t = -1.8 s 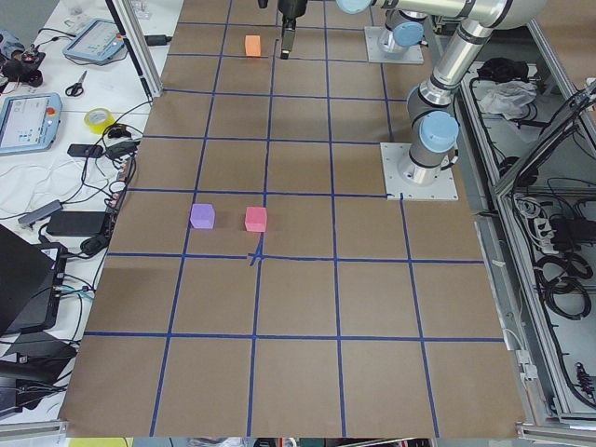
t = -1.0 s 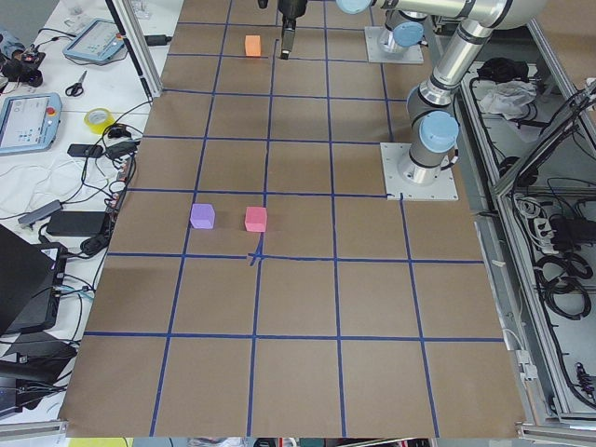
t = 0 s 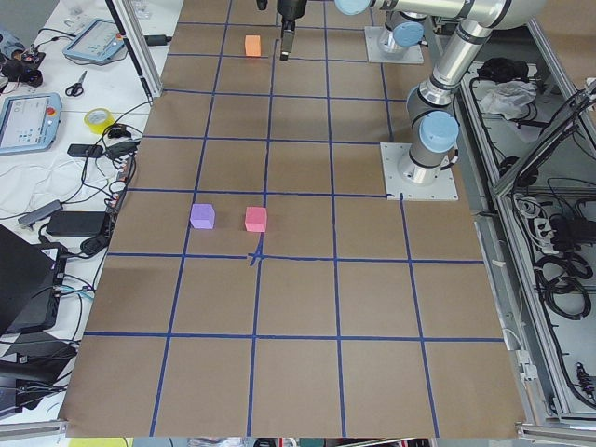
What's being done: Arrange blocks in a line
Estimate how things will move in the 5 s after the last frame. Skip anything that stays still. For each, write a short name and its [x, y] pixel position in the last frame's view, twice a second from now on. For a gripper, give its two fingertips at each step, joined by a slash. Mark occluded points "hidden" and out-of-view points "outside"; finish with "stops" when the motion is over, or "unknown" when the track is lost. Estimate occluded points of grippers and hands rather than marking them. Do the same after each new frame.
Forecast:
robot's right gripper: outside outside outside outside [256, 20]/[256, 6] [249, 39]/[250, 27] [249, 46]/[251, 34] [250, 49]/[252, 38] [251, 52]/[253, 40] [249, 51]/[251, 45] [248, 56]/[249, 49]

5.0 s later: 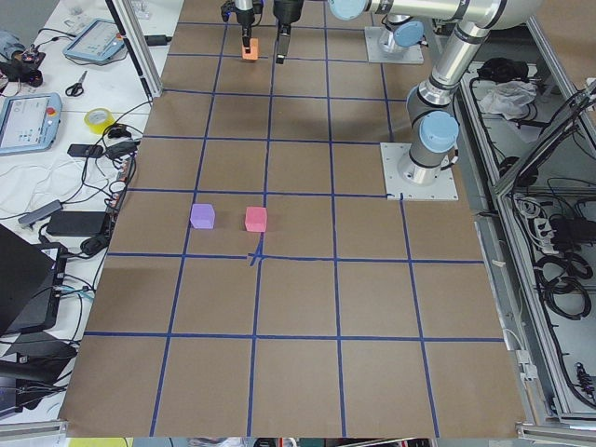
orange block: [250, 49] [247, 66] [246, 80] [247, 87] [248, 94] stops
robot's left gripper: [279, 64]/[280, 45] [280, 65]/[280, 46] [281, 63]/[282, 44] [280, 61]/[281, 42] [280, 61]/[280, 41] [280, 63]/[280, 43] [282, 64]/[282, 45] [271, 77]/[271, 58] [244, 86]/[245, 68] [235, 91]/[237, 74] [237, 96]/[238, 79]
robot's right gripper: [248, 55]/[249, 49] [244, 71]/[244, 63] [244, 88]/[244, 80] [246, 99]/[247, 90] [246, 101]/[247, 90] [246, 91]/[248, 76] [253, 45]/[254, 30] [276, 8]/outside [282, 2]/outside outside outside

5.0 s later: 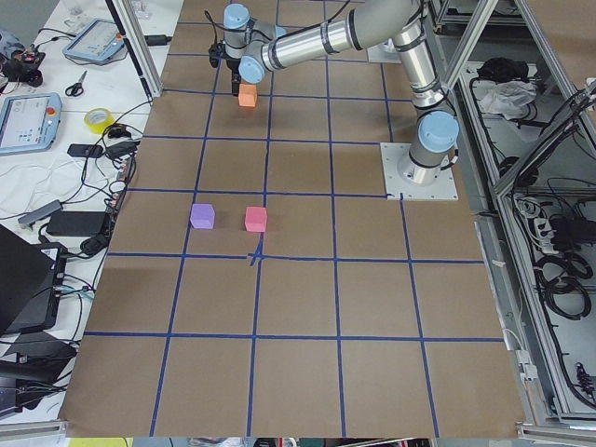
orange block: [248, 95] [248, 95] [237, 101] [226, 108] [218, 131] [216, 179] [221, 190] [225, 201] [230, 212] [232, 215] [234, 217]
robot's left gripper: [236, 96]/[238, 79] [242, 99]/[243, 83] [242, 100]/[243, 89] [226, 102]/[227, 92] [209, 137]/[208, 124] [211, 185]/[211, 172] [215, 202]/[217, 189] [221, 215]/[222, 201] [225, 219]/[225, 206] [229, 222]/[229, 208] [228, 223]/[228, 210]

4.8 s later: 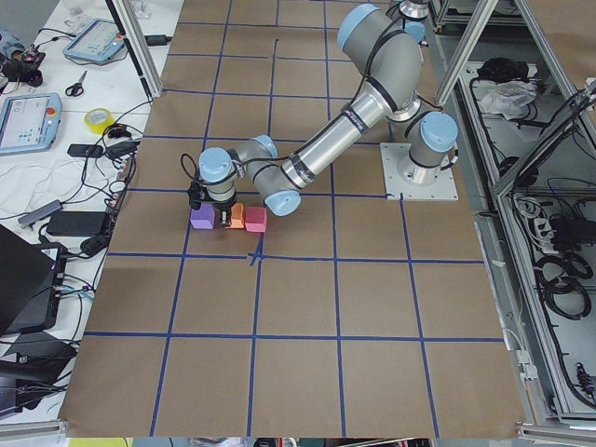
robot's left gripper: [228, 223]/[229, 209] [228, 225]/[229, 212] [231, 230]/[232, 217] [231, 228]/[232, 215] [231, 226]/[232, 214] [231, 225]/[232, 213] [232, 227]/[234, 210] [227, 214]/[230, 191] [229, 134]/[237, 112] [264, 71]/[272, 51] [272, 58]/[275, 40]

